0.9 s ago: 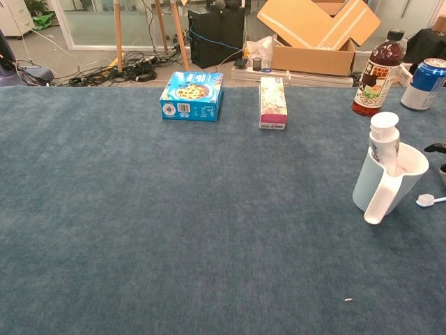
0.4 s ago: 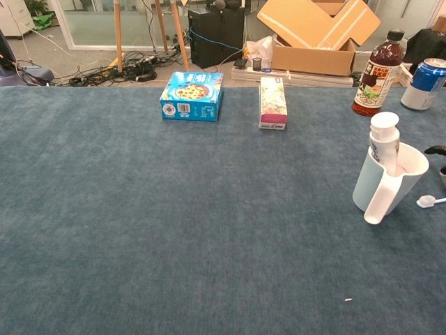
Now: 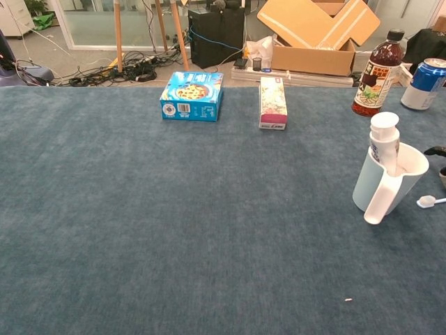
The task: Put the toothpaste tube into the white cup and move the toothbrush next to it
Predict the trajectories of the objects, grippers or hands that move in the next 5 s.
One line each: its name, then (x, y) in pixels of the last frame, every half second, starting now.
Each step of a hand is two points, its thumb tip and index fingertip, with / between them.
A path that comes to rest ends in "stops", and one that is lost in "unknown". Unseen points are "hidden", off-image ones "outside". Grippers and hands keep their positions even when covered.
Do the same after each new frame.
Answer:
light blue toothbrush: (432, 202) (433, 198) (436, 183) (442, 165) hidden hidden (427, 82) (425, 98) (390, 150) (380, 148) (380, 148)
five-fingered robot hand: (445, 207)/(445, 187) (445, 204)/(445, 185) (445, 202)/(445, 184) outside outside outside (428, 94)/(413, 89) (427, 106)/(412, 100) (420, 124)/(400, 105) (441, 121)/(407, 82) outside

